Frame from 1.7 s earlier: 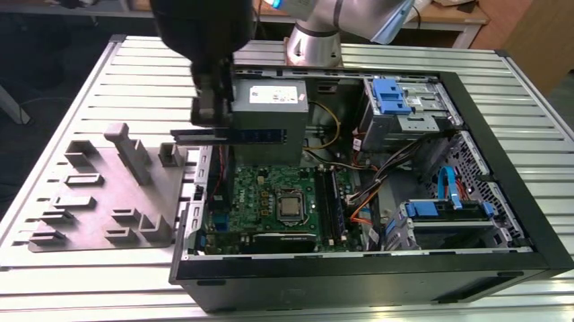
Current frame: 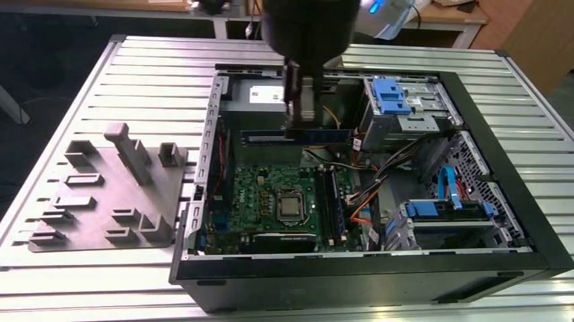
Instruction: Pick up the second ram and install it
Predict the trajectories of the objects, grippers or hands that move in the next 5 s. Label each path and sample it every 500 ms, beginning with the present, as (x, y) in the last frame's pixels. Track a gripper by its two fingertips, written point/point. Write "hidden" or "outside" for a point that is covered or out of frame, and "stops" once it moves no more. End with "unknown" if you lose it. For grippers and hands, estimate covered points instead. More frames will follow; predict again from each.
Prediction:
RAM stick: (297, 138) (302, 142) (306, 146) (311, 149) (312, 154) (311, 158) (310, 159) (310, 161) (309, 163) (307, 167) (306, 168)
gripper: (290, 141)/(290, 141) (307, 142)/(307, 142) (312, 146)/(312, 146) (312, 152)/(312, 152) (311, 157)/(311, 157) (311, 161)/(311, 161) (310, 163)/(310, 163) (310, 162)/(310, 162) (309, 166)/(309, 166) (308, 170)/(308, 170) (307, 172)/(307, 172)

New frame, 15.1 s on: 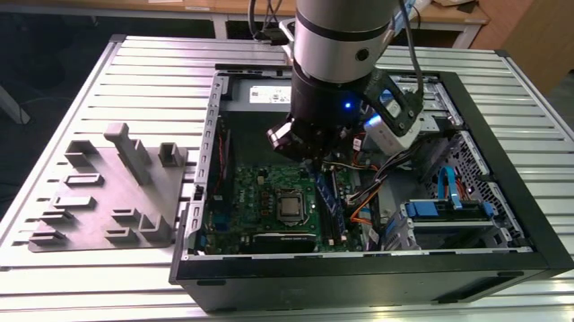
RAM stick: (318, 174) (319, 175) (319, 175) (320, 176) (320, 176) (322, 177) (324, 178) (326, 180) stops
gripper: (314, 172)/(314, 172) (315, 173)/(315, 173) (315, 173)/(315, 173) (316, 174)/(316, 174) (316, 174)/(316, 174) (316, 174)/(316, 174) (321, 174)/(321, 174) (325, 174)/(325, 174) stops

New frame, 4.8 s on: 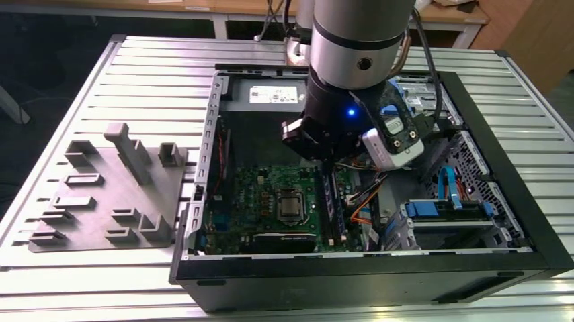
RAM stick: (328, 182) (331, 183) (333, 185) (336, 186) (337, 188) (337, 188) (337, 189) (336, 192) (336, 193) stops
gripper: (327, 175)/(327, 175) (330, 175)/(330, 175) (333, 175)/(333, 175) (338, 176)/(338, 176) (339, 179)/(339, 179) (339, 180)/(339, 180) (338, 181)/(338, 181) (337, 184)/(337, 184) (337, 186)/(337, 186) stops

